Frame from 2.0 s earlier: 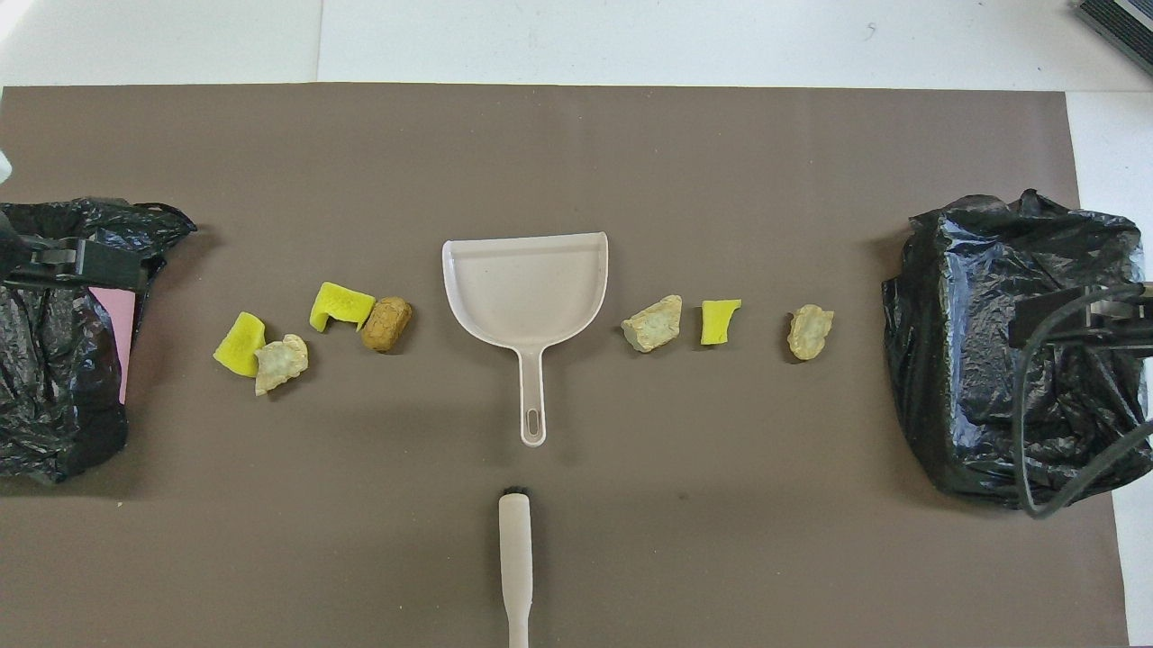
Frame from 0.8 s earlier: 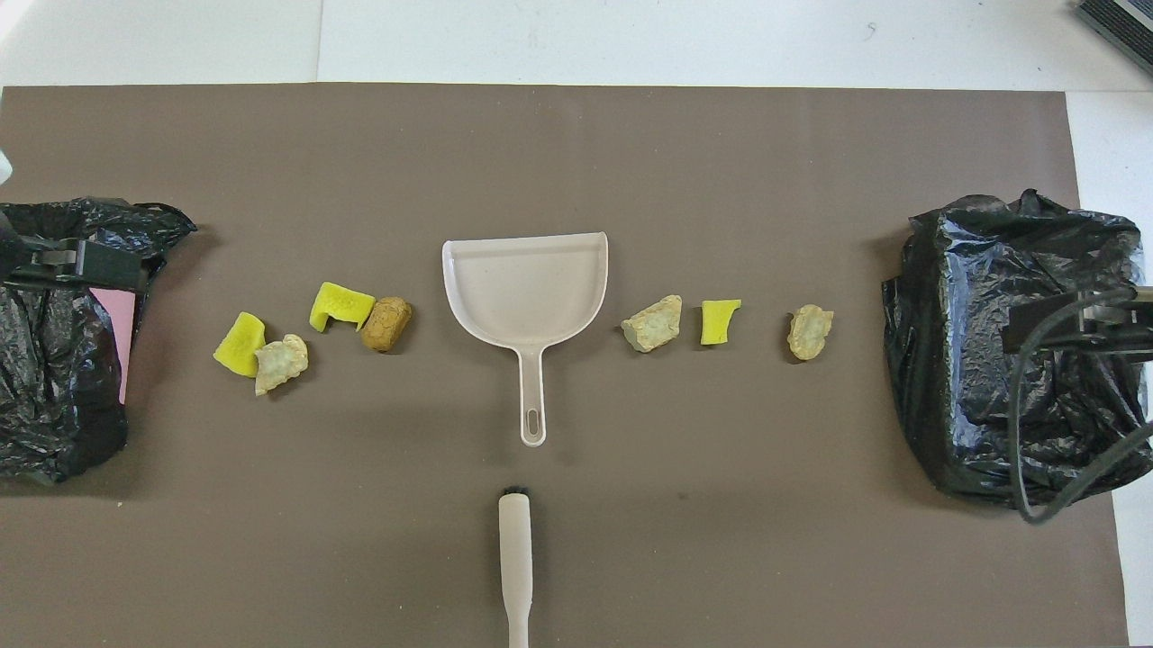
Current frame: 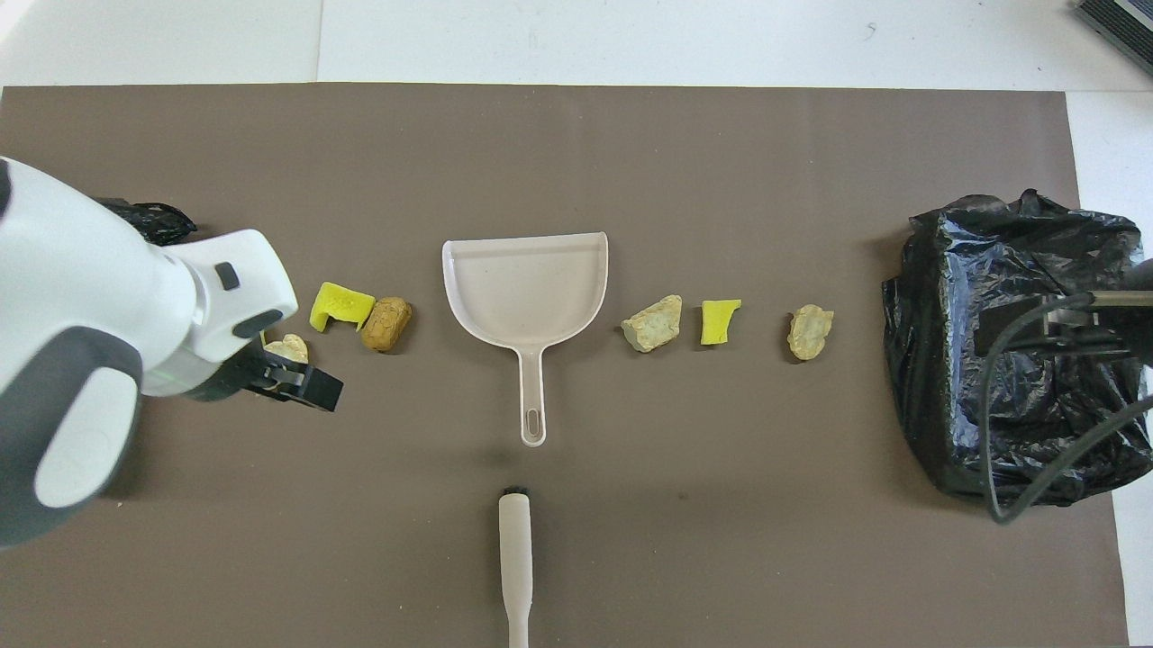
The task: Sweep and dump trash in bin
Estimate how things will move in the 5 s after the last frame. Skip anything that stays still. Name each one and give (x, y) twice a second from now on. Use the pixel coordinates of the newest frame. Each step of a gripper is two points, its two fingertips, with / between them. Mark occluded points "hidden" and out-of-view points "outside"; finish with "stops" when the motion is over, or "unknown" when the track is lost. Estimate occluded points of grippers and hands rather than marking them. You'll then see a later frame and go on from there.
beige dustpan: (526, 306) (526, 306) (526, 306) (526, 306) (526, 306) (526, 306) (524, 304) (532, 285) (544, 257) (556, 264) (553, 272)
beige hand brush: (515, 576) (515, 576) (515, 576) (515, 576) (515, 576) (515, 576) (510, 576) (449, 559) (366, 510) (270, 454) (198, 410)
robot's left gripper: (320, 392)/(236, 371) (440, 513)/(361, 480) (507, 605)/(433, 575) outside/(476, 639) outside outside outside (480, 629)/(460, 634) (395, 558)/(374, 566) (294, 503)/(272, 509) (214, 454)/(193, 460)
robot's right gripper: (1095, 348)/(984, 342) (906, 352)/(811, 357) (717, 376)/(639, 386) (618, 402)/(547, 409) (576, 385)/(508, 392) (566, 390)/(499, 397) (547, 393)/(523, 396) (556, 374)/(535, 376) (590, 337)/(570, 346) (640, 303)/(627, 321) (640, 283)/(634, 304)

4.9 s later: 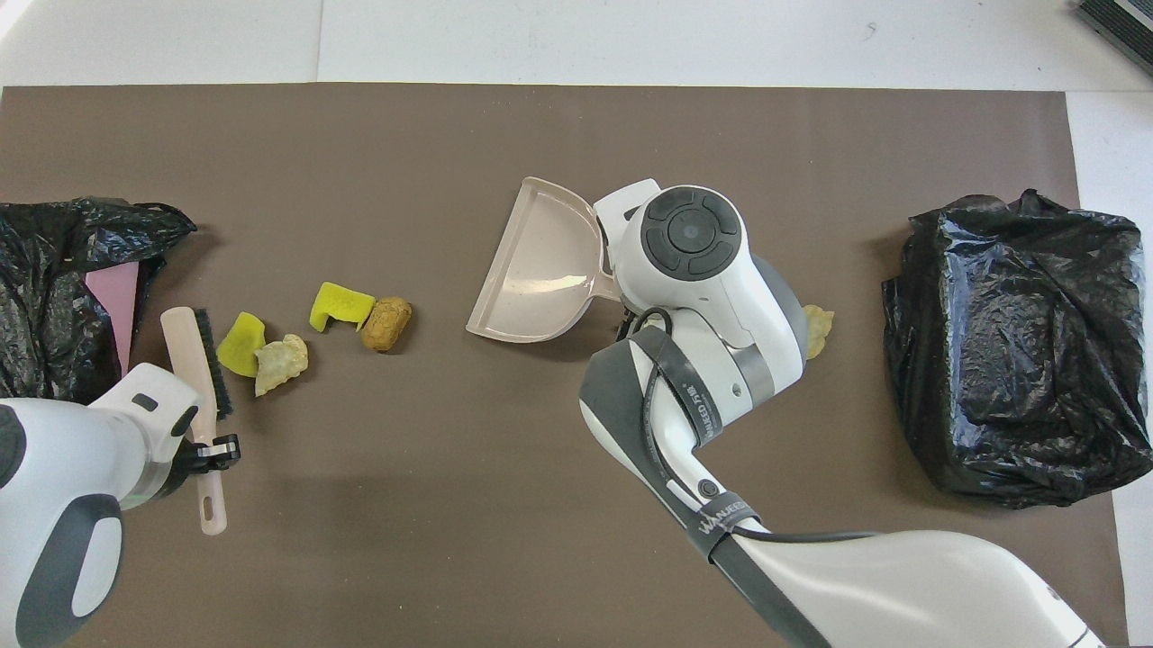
beige dustpan: (555, 268) (542, 288) (529, 303) (528, 305) (528, 307) (528, 308) (528, 308) (530, 315) (530, 322) (533, 322) (540, 315)
beige hand brush: (198, 410) (196, 407) (211, 406) (248, 402) (290, 386) (317, 374) (321, 374) (329, 375) (370, 376) (467, 386) (477, 394)
yellow-green sponge piece: (240, 344) (234, 340) (247, 336) (280, 320) (320, 301) (347, 289) (351, 288) (360, 289) (400, 290) (500, 301) (534, 311)
notched yellow-green sponge piece: (340, 306) (340, 306) (341, 306) (342, 306) (365, 293) (389, 279) (393, 277) (400, 275) (432, 267) (508, 266) (524, 265)
pale pastry piece: (279, 364) (279, 364) (286, 362) (309, 358) (334, 351) (349, 345) (351, 344) (359, 346) (399, 346) (520, 363) (542, 360)
brown nugget: (386, 324) (386, 324) (386, 324) (386, 324) (389, 324) (393, 324) (393, 324) (400, 323) (434, 316) (528, 305) (553, 300)
robot's left gripper: (221, 460)/(200, 466) (216, 449)/(195, 455) (225, 447)/(205, 453) (269, 447)/(249, 451) (306, 427)/(287, 430) (336, 416)/(317, 419) (336, 416)/(317, 419) (339, 417)/(320, 419) (375, 420)/(355, 421) (486, 434)/(467, 432) (481, 442)/(462, 441)
robot's right gripper: (642, 287)/(635, 308) (632, 286)/(629, 308) (619, 309)/(619, 318) (620, 303)/(619, 325) (620, 304)/(619, 327) (619, 301)/(618, 331) (618, 303)/(617, 333) (621, 309)/(620, 336) (620, 310)/(620, 333) (620, 310)/(619, 333) (631, 298)/(631, 321)

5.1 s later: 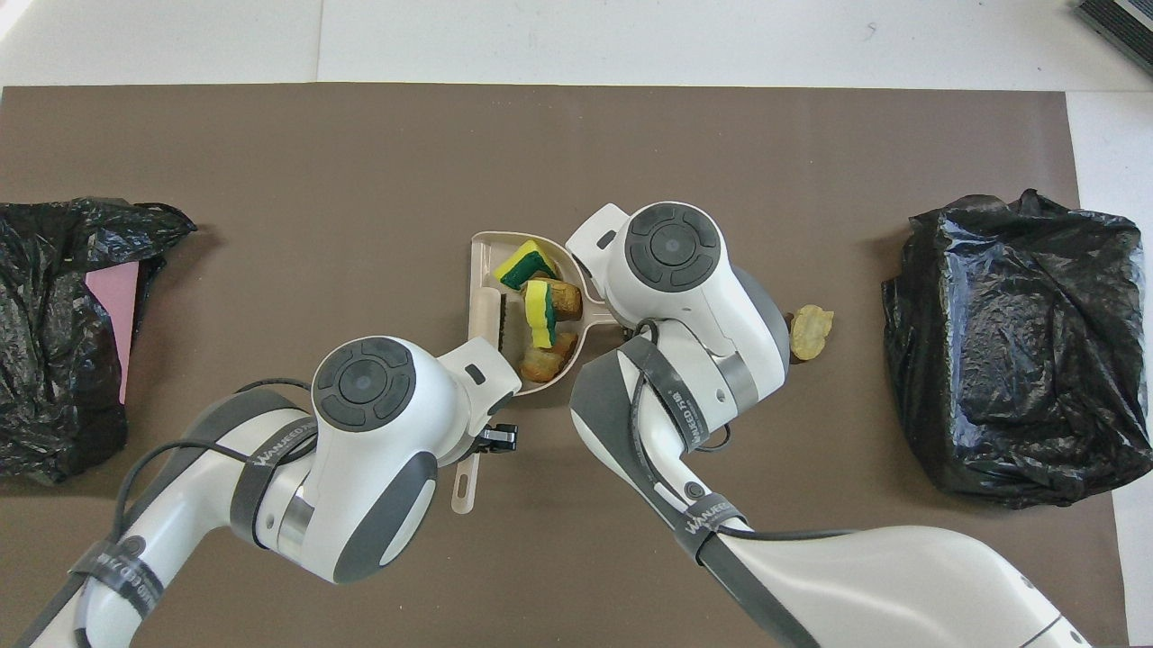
beige dustpan: (542, 313) (556, 288) (592, 280) (724, 280) (920, 310) (1074, 341) (1109, 342) (1094, 330) (1094, 359) (1135, 377) (1138, 362)
beige hand brush: (477, 396) (465, 458) (472, 487) (496, 526) (510, 533) stops
yellow-green sponge piece: (541, 313) (556, 288) (591, 278) (718, 276) (892, 313) (1046, 343) (1082, 344) (1040, 335) (977, 372) (990, 402) (980, 414)
notched yellow-green sponge piece: (526, 265) (535, 238) (564, 232) (687, 239) (876, 264) (1032, 290) (1070, 293) (1050, 281) (993, 304) (998, 327) (989, 353)
pale pastry piece: (544, 358) (561, 336) (596, 327) (731, 324) (926, 353) (1079, 381) (1118, 383) (1096, 371) (1034, 401) (1026, 425) (1041, 430)
brown nugget: (557, 299) (572, 271) (606, 260) (733, 255) (921, 282) (1080, 308) (1118, 311) (1094, 299) (1019, 335) (1004, 365) (1020, 367)
robot's left gripper: (472, 454)/(452, 453) (475, 510)/(454, 512) (502, 570)/(481, 573) (522, 583)/(502, 585) (556, 565)/(486, 574) (511, 500)/(431, 508) (414, 416)/(329, 415) (304, 356)/(222, 355) (231, 321)/(146, 317) (180, 300)/(87, 295) (171, 294)/(76, 288)
robot's right gripper: (633, 294)/(633, 317) (655, 271)/(655, 296) (769, 246)/(771, 271) (953, 254)/(959, 278) (1081, 286)/(1090, 312) outside outside outside outside outside outside

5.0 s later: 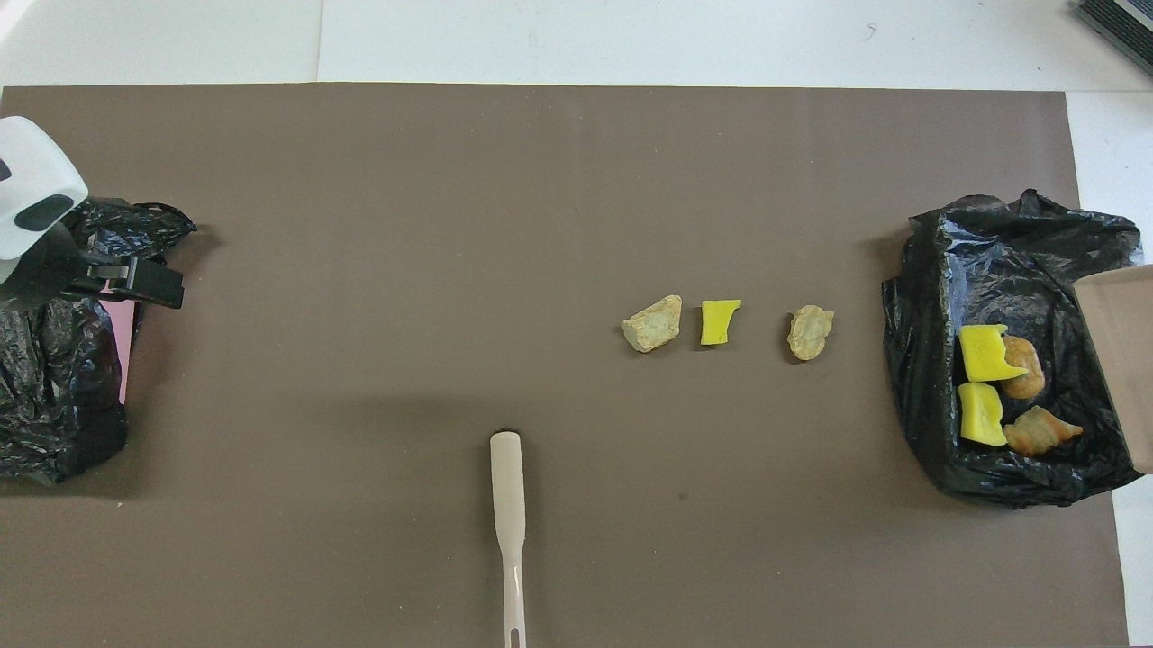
beige dustpan: (1139, 364) (1128, 319) (998, 245) (956, 229) (652, 193) (517, 245) (498, 262) stops
robot's left gripper: (171, 294)/(76, 288) (161, 286)/(63, 279) (155, 283)/(55, 276) (126, 301)/(17, 293) (130, 312)/(23, 304) (133, 310)/(27, 302) (131, 310)/(25, 302) (146, 312)/(43, 304) (223, 319)/(134, 308) (328, 318)/(253, 308) (443, 315)/(371, 307)
robot's right gripper: outside outside (1097, 221)/(1086, 256) (893, 227)/(868, 251) (661, 261)/(635, 271) (532, 319)/(507, 323) (513, 333)/(489, 337) (515, 343)/(488, 345) (536, 349)/(465, 354) (541, 473)/(467, 482) (550, 585)/(479, 594)

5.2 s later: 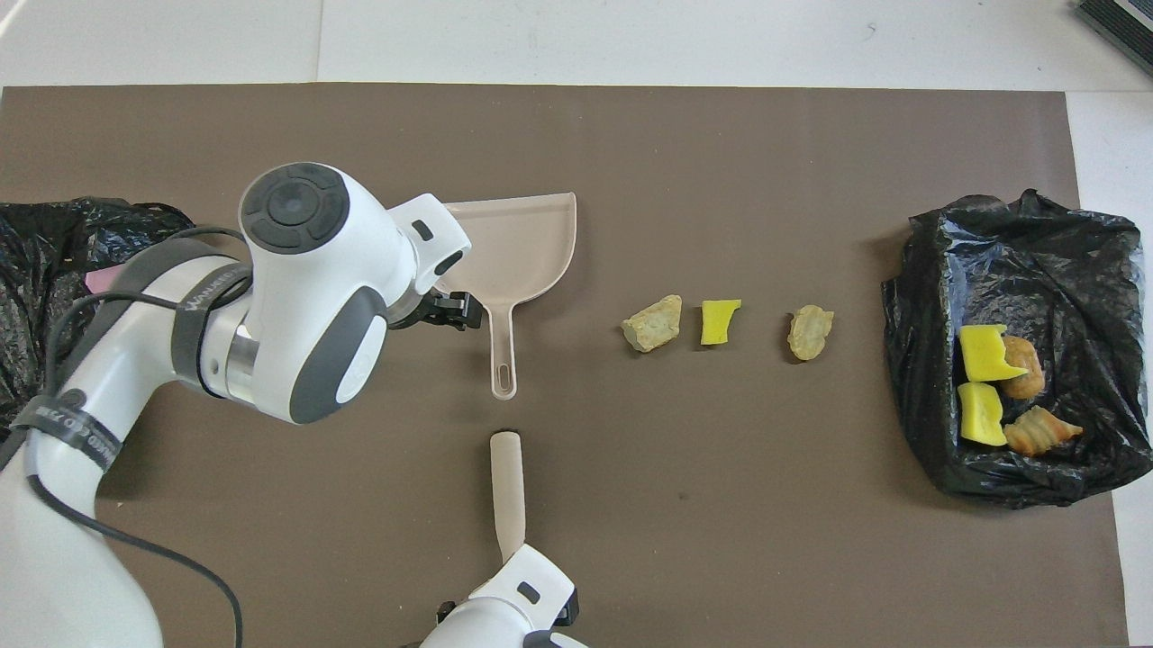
beige dustpan: (495, 268) (495, 268) (495, 268) (500, 265) (467, 238) (439, 237) (446, 285) (488, 332) (520, 357) (531, 366) (538, 365)
beige hand brush: (510, 533) (510, 533) (511, 536) (571, 530) (709, 454) (819, 395) (847, 375) (817, 369) (776, 360) (680, 386) (610, 421)
pale striped pastry piece: (652, 324) (652, 324) (652, 324) (652, 324) (652, 324) (652, 324) (652, 324) (652, 324) (652, 324) (601, 316) (561, 314)
small yellow sponge piece: (719, 320) (719, 320) (719, 320) (719, 320) (719, 320) (719, 320) (719, 320) (719, 320) (707, 320) (625, 332) (561, 345)
small pale pastry piece: (811, 331) (811, 331) (811, 331) (811, 331) (811, 331) (811, 331) (806, 331) (790, 330) (747, 322) (648, 350) (574, 384)
robot's left gripper: (485, 324)/(415, 318) (526, 335)/(459, 333) (526, 348)/(477, 347) (510, 344)/(487, 344) (442, 323)/(418, 318) (352, 324)/(335, 306) (340, 346)/(330, 323) (396, 377)/(391, 354) (429, 392)/(426, 369) (444, 399)/(440, 376) (450, 400)/(446, 378)
robot's right gripper: (552, 595)/(482, 603) (540, 602)/(488, 607) (526, 611)/(507, 613) (581, 615)/(559, 614) (724, 525)/(702, 520) (837, 450)/(815, 447) (854, 434)/(833, 432) (816, 421)/(797, 421) (745, 414)/(727, 415) (665, 455)/(647, 457) (620, 486)/(602, 487)

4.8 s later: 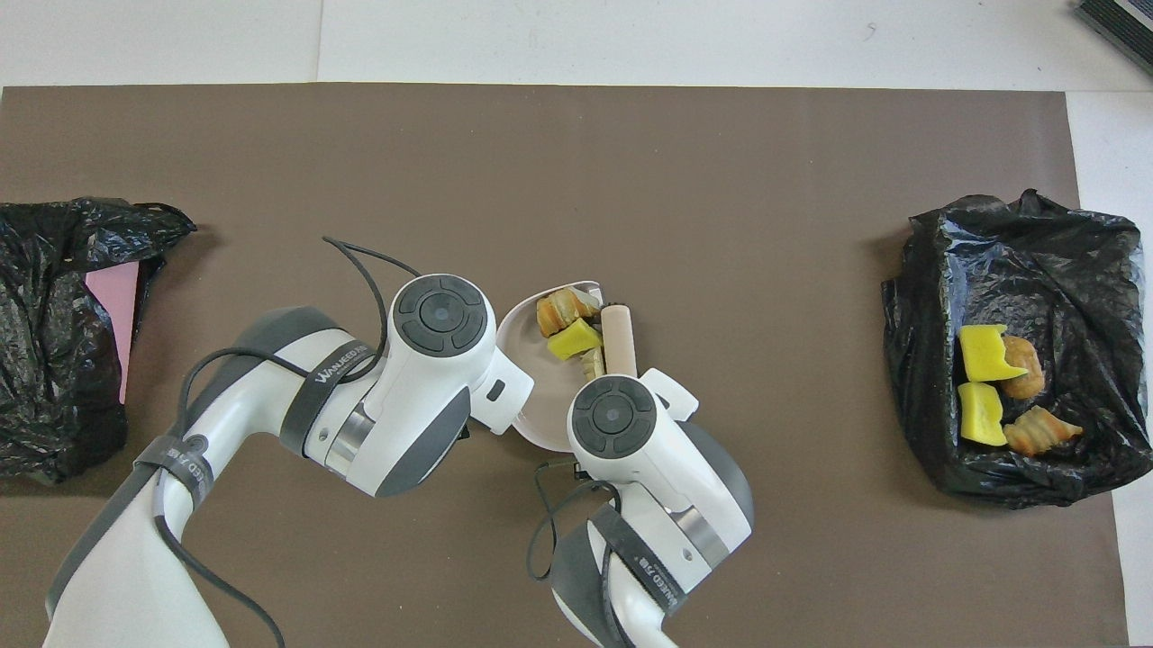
beige dustpan: (533, 367) (531, 359) (495, 341) (420, 303) (304, 280) (200, 279) (62, 301) (14, 312) hidden hidden hidden
beige hand brush: (625, 407) (601, 433) (599, 450) (583, 505) (539, 564) (542, 574) stops
pale striped pastry piece: (566, 310) (548, 312) (509, 294) (433, 254) (320, 228) (225, 225) hidden hidden (9, 299) stops
small yellow sponge piece: (573, 340) (546, 343) (512, 329) (434, 293) (319, 271) (222, 270) hidden hidden (2, 351) stops
small pale pastry piece: (593, 373) (552, 386) (508, 371) (431, 337) (310, 318) (213, 319) hidden hidden (16, 412) stops
robot's left gripper: (449, 404)/(445, 381) (446, 396)/(443, 374) (398, 370)/(394, 348) (312, 332)/(310, 310) (176, 309)/(175, 285) outside outside outside outside outside outside
robot's right gripper: (640, 469)/(622, 471) (606, 504)/(587, 505) (624, 525)/(603, 527) (597, 584)/(576, 585) outside outside outside outside (567, 612)/(510, 609) (674, 441)/(603, 425) (832, 302)/(757, 286)

